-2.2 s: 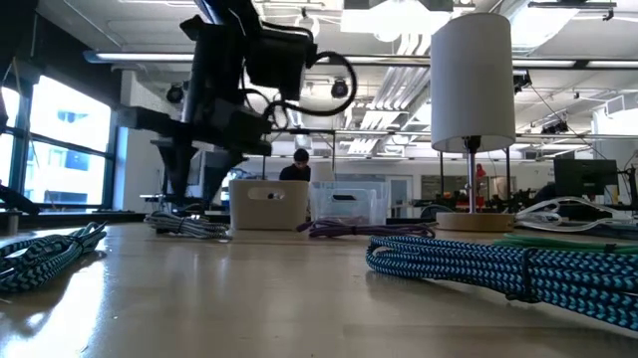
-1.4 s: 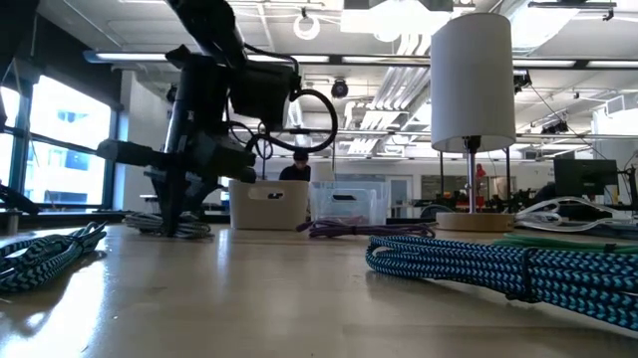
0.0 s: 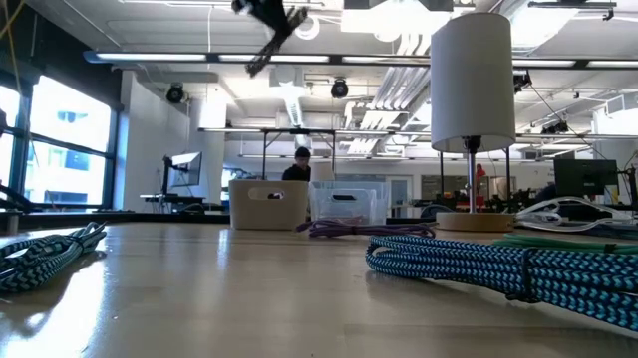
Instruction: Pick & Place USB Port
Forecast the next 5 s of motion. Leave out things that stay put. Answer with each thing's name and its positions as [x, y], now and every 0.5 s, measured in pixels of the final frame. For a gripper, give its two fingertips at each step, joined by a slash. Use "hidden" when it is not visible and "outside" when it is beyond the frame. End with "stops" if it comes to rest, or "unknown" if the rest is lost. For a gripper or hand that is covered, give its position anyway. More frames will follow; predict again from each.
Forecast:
black and white braided cable: [277, 42] [284, 109] [279, 136] [274, 150] [270, 164] hidden hidden hidden hidden hidden hidden
robot's left gripper: [286, 38]/[286, 38] [292, 103]/[293, 102] [287, 127]/[289, 126] [283, 147]/[285, 146] [276, 154]/[278, 153] [273, 156]/[283, 153] [319, 76]/[318, 66] outside outside outside outside

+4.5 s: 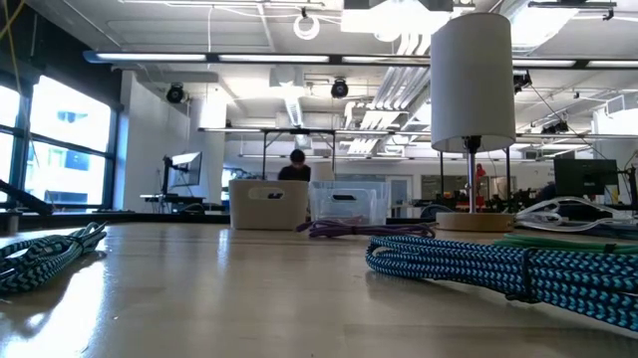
purple cable bundle: hidden hidden hidden hidden hidden hidden hidden [54, 7] [162, 0] hidden hidden

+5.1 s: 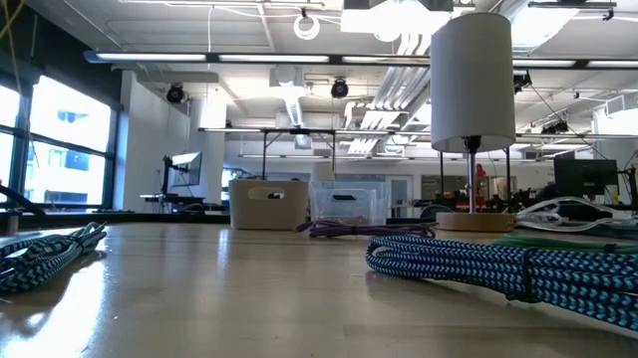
purple cable bundle: hidden hidden hidden hidden hidden hidden hidden hidden [345, 9] [368, 54] [336, 114]
robot's right gripper: outside outside outside outside outside outside outside outside outside [331, 43]/[331, 43] [324, 99]/[325, 99]

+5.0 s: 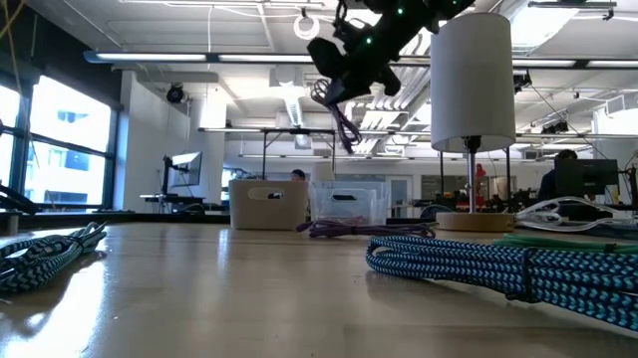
purple cable bundle: [336, 114] [352, 129] [346, 196] [348, 216] stops
purple cable bundle: [366, 230] [366, 230] [366, 230] [366, 230] [366, 230] [366, 230] [366, 230] [366, 230] [365, 230] [368, 198] [363, 127]
robot's left gripper: outside outside outside outside outside outside outside outside [189, 2]/outside [189, 3]/outside [189, 35]/[184, 25]
robot's right gripper: [324, 99]/[325, 99] [342, 116]/[342, 116] [326, 130]/[338, 133] [329, 46]/[330, 64] [394, 102]/[388, 112] [392, 160]/[383, 162] [389, 202]/[381, 200] [385, 231]/[378, 225] [382, 227]/[382, 227] [392, 213]/[392, 213] [374, 102]/[374, 102]

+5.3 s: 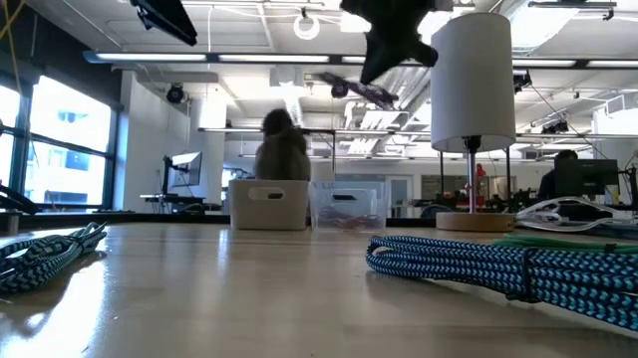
purple cable bundle: [357, 91] [359, 102] [343, 102] [334, 146] [334, 172] [337, 208] [341, 214] stops
robot's left gripper: [194, 44]/[194, 38] [187, 53]/[188, 49] [188, 53]/[188, 53] [186, 55]/[180, 56] [178, 59]/[170, 61] [173, 62]/[164, 64] [170, 62]/[160, 63] [180, 44]/[171, 38] [206, 1]/outside outside outside
robot's right gripper: [363, 80]/[363, 80] [366, 96]/[366, 96] [347, 94]/[347, 94] [339, 137]/[339, 137] [333, 158]/[333, 158] [332, 158]/[342, 161] [295, 57]/[301, 63] outside outside outside outside

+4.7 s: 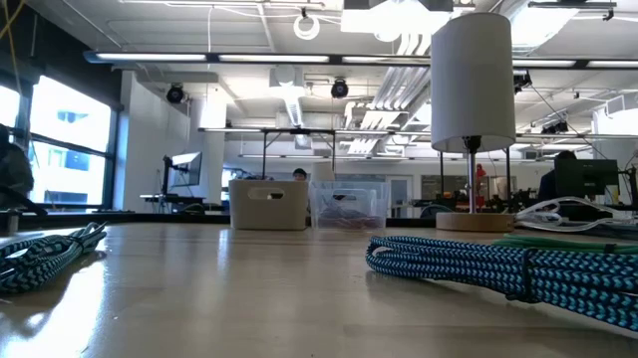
teal braided cable: [46, 259] [46, 259] [46, 259] [46, 259] [47, 259] [51, 259] [54, 259] [88, 250] [178, 165] [248, 67] [261, 84]
robot's left gripper: outside outside [80, 90]/[13, 73] [76, 123]/[17, 111] [107, 157]/[7, 143] [119, 207]/[14, 212] [95, 282]/outside [46, 302]/[36, 303] [171, 167]/[167, 167] [249, 34]/[249, 34] [272, 6]/[273, 5]

